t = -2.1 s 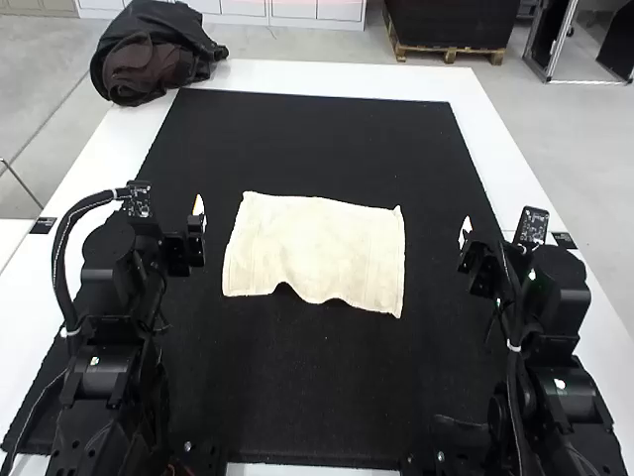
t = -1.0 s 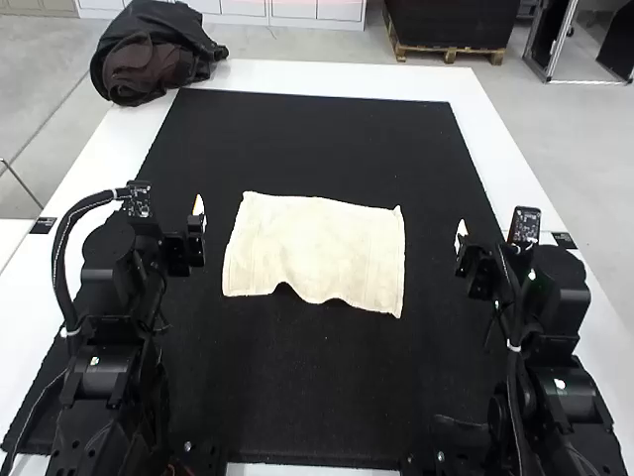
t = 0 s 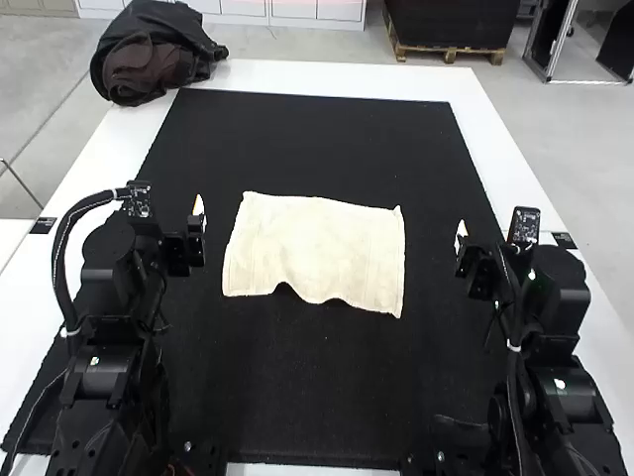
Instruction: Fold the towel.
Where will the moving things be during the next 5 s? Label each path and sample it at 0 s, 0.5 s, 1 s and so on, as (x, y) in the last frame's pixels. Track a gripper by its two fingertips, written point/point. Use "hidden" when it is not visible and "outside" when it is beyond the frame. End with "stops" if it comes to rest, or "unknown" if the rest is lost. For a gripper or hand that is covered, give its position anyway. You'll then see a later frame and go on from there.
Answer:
robot's left gripper: (148, 202)/(199, 200) (148, 201)/(199, 200) (147, 199)/(199, 200) (124, 166)/(182, 167) (114, 96)/(174, 99) (156, 128)/(202, 129) (178, 203)/(219, 207) (200, 209)/(238, 213) (214, 206)/(249, 209) (217, 205)/(251, 208) (221, 199)/(255, 201)
robot's right gripper: (465, 222)/(515, 223) (465, 222)/(515, 223) (466, 221)/(516, 221) (491, 191)/(547, 190) (507, 119)/(565, 119) (455, 162)/(497, 165) (443, 191)/(484, 194) (423, 192)/(460, 191) (407, 202)/(441, 201) (402, 218)/(435, 216) (388, 218)/(419, 215)

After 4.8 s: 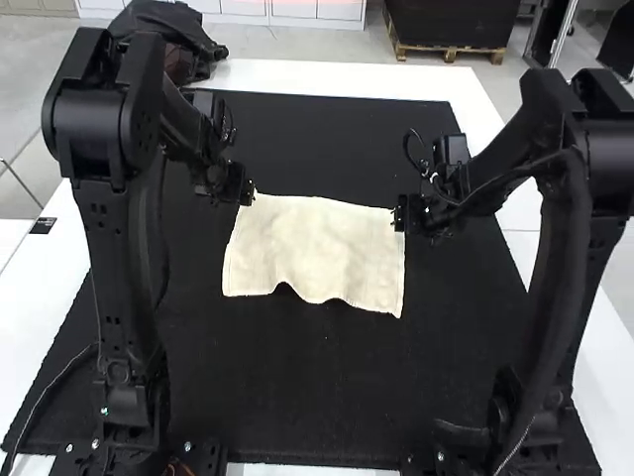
cream towel: (317, 252) (317, 252) (317, 252) (317, 252) (316, 251) (314, 250) (311, 247) (311, 242) (310, 239) (310, 245) (310, 253)
robot's left gripper: (220, 192)/(254, 194) (222, 200)/(256, 202) (223, 206)/(256, 207) (225, 212)/(255, 213) (241, 210)/(241, 210) (239, 207)/(239, 207) (232, 193)/(232, 193) (232, 188)/(232, 188) (225, 188)/(225, 188) (223, 186)/(223, 186) (219, 207)/(219, 207)
robot's right gripper: (394, 217)/(426, 214) (384, 212)/(415, 209) (383, 216)/(413, 213) (383, 217)/(410, 214) (392, 220)/(392, 220) (392, 223)/(393, 223) (396, 211)/(396, 211) (400, 193)/(400, 193) (401, 192)/(401, 192) (405, 186)/(405, 186) (405, 213)/(405, 213)

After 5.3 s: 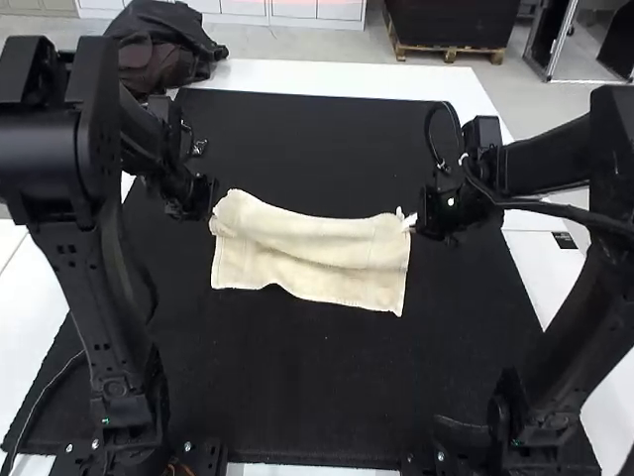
cream towel: (310, 257) (308, 265) (307, 269) (304, 274) stops
robot's left gripper: (217, 211)/(217, 211) (213, 230)/(213, 230) (204, 245)/(204, 245) (200, 253)/(210, 253) (177, 253)/(213, 250) (168, 225)/(206, 222) (166, 219)/(205, 214) (164, 211)/(204, 206) stops
robot's right gripper: (406, 220)/(406, 220) (406, 247)/(406, 247) (405, 256)/(405, 256) (411, 255)/(416, 255) (408, 260)/(440, 261) (403, 267)/(433, 273) (390, 271)/(418, 275) (388, 278)/(416, 283) (383, 272)/(411, 276) (381, 272)/(410, 276) (389, 284)/(389, 284)

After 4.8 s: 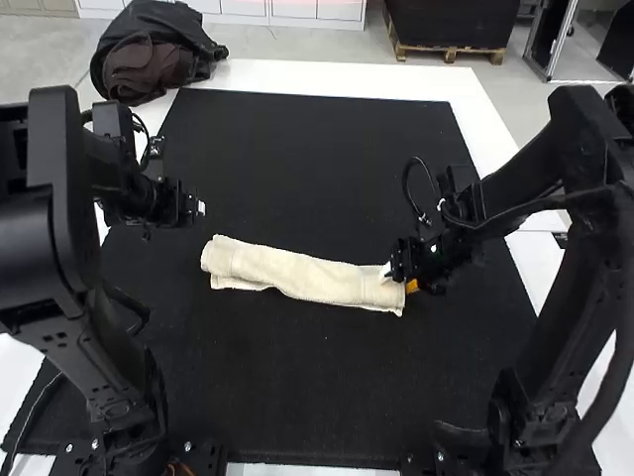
cream towel: (302, 276) (305, 276) (316, 265) (300, 261) (284, 258) (270, 257) (261, 259) (256, 260) (247, 262) stops
robot's left gripper: (165, 212)/(204, 206) (165, 214)/(204, 208) (165, 213)/(204, 206) (165, 213)/(204, 205) (156, 214)/(197, 206) (142, 221)/(184, 210) (134, 222)/(177, 208) stops
robot's right gripper: (382, 275)/(405, 278) (393, 282)/(393, 282) (400, 248)/(400, 248) (357, 229)/(357, 229) (312, 228)/(312, 228) (274, 227)/(274, 227) (252, 229)/(252, 229) (236, 228)/(236, 228) (208, 207)/(235, 207) (240, 216)/(264, 214) (261, 239)/(280, 216)

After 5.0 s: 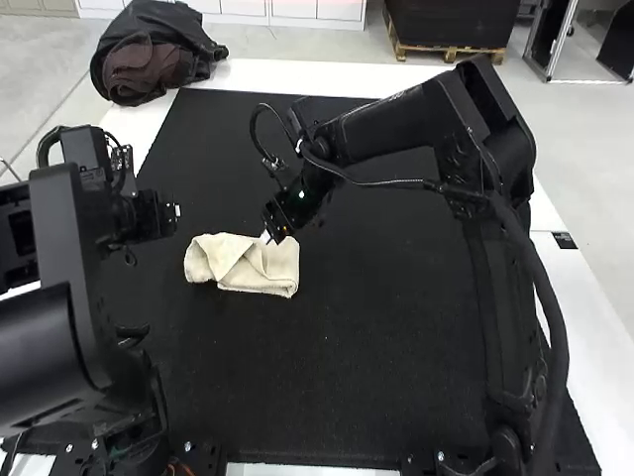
robot's left gripper: (133, 221)/(176, 207) (133, 220)/(176, 207) (133, 222)/(177, 208) (132, 217)/(175, 203) (131, 216)/(175, 201) (131, 215)/(175, 200) (131, 214)/(175, 199) (131, 214)/(175, 199) (131, 214)/(175, 198) (130, 210)/(174, 195) (129, 205)/(173, 191)
robot's right gripper: (261, 239)/(280, 216) (250, 238)/(265, 207) (250, 237)/(265, 204) (245, 242)/(259, 209) (248, 247)/(255, 229) (245, 238)/(245, 237) (234, 250)/(234, 249) (220, 261)/(235, 239) (223, 237)/(223, 237) (222, 258)/(222, 258) (234, 250)/(234, 250)

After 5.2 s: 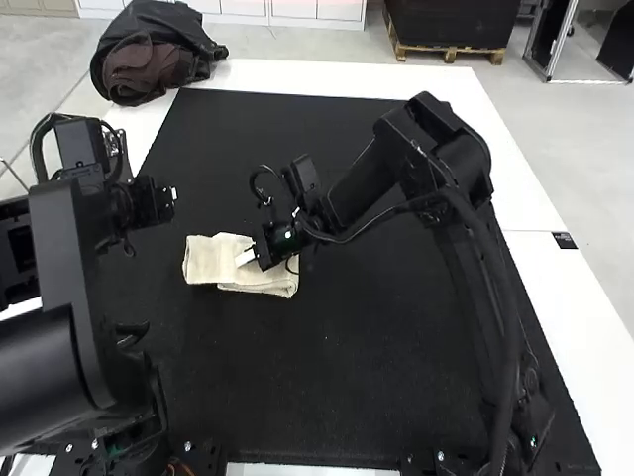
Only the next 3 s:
robot's left gripper: (128, 203)/(172, 189) (126, 192)/(170, 178) (124, 143)/(170, 132) (175, 110)/(219, 101) (155, 40)/(208, 34) (95, 41)/(163, 39) (65, 29)/(143, 31)
robot's right gripper: (237, 256)/(237, 256) (239, 261)/(239, 261) (237, 132)/(237, 132) (346, 2)/(354, 3) outside outside (550, 56)/(618, 65)

